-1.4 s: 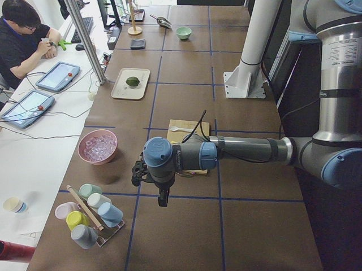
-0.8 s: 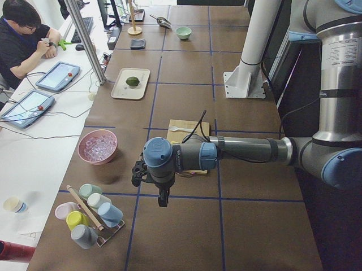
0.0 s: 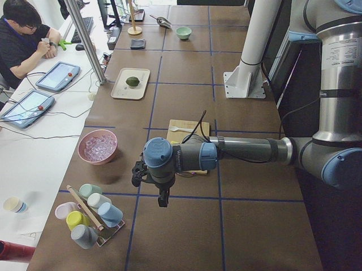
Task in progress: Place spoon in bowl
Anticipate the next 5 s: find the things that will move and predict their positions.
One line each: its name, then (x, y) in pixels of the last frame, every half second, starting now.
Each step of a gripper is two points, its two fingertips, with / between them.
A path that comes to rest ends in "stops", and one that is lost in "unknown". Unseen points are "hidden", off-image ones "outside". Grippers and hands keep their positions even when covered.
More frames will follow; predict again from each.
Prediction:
green bowl: (184, 33) (184, 33) (184, 33) (184, 33) (184, 33) (184, 33) (184, 33) (184, 33) (184, 33) (180, 36) (176, 39)
robot's right gripper: (180, 1)/outside (180, 1)/outside (176, 3)/outside (176, 8)/(176, 5) (181, 20)/(181, 16) (183, 29)/(184, 25) (184, 31)/(185, 26) (185, 31)/(185, 27) (185, 32)/(185, 30) (185, 31)/(186, 31) (179, 36)/(179, 36)

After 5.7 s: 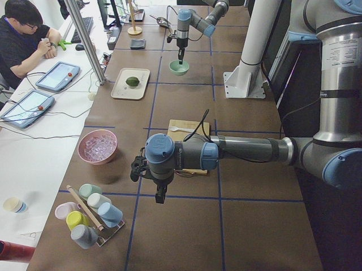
green bowl: (179, 67) (181, 72) (182, 77) stops
robot's left gripper: (163, 199)/(167, 177) (163, 199)/(167, 178) (163, 199)/(167, 178) (163, 199)/(167, 178) (158, 189)/(164, 169) (164, 147)/(169, 131) (173, 130)/(175, 116) (178, 133)/(179, 120) (180, 134)/(181, 123) (180, 135)/(181, 125) (180, 135)/(181, 126)
robot's right gripper: (181, 64)/(181, 64) (185, 71)/(185, 71) (186, 75)/(186, 74) (185, 77)/(186, 74) (181, 72)/(183, 66) (175, 57)/(176, 50) (168, 39)/(168, 33) (168, 24)/(167, 19) (169, 21)/(168, 16) stops

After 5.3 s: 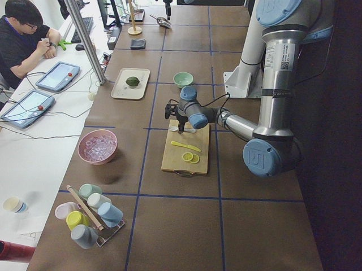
white spoon: (182, 129) (182, 129) (183, 116) (185, 95) (187, 76) (188, 74) (189, 74) (188, 76) stops
robot's left gripper: (180, 134)/(181, 127) (181, 131)/(181, 129) (184, 123)/(184, 121) (185, 95)/(185, 94) (188, 78)/(187, 76) (189, 76)/(189, 74) (188, 76)/(188, 74) (186, 79)/(184, 69) (178, 86)/(178, 75) (162, 112)/(166, 99) (150, 160)/(156, 143)
robot's right gripper: (170, 21)/(168, 15) (170, 21)/(169, 16) (171, 21)/(169, 16) (171, 21)/(170, 16) (171, 21)/(170, 16) (171, 21)/(170, 16) (171, 21)/(170, 16) (172, 21)/(171, 16) (176, 16)/(175, 12) (180, 7)/(179, 3) (181, 4)/(180, 0)

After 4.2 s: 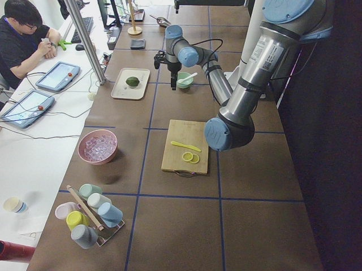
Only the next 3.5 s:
robot's left gripper: (172, 94)/(174, 83) (157, 128)/(162, 114) (149, 180)/(155, 161) (155, 204)/(160, 183) (161, 208)/(165, 187) stops
robot's right gripper: (178, 13)/(177, 8) (180, 5)/(179, 1) (181, 4)/(180, 0) (181, 4)/(180, 0) stops

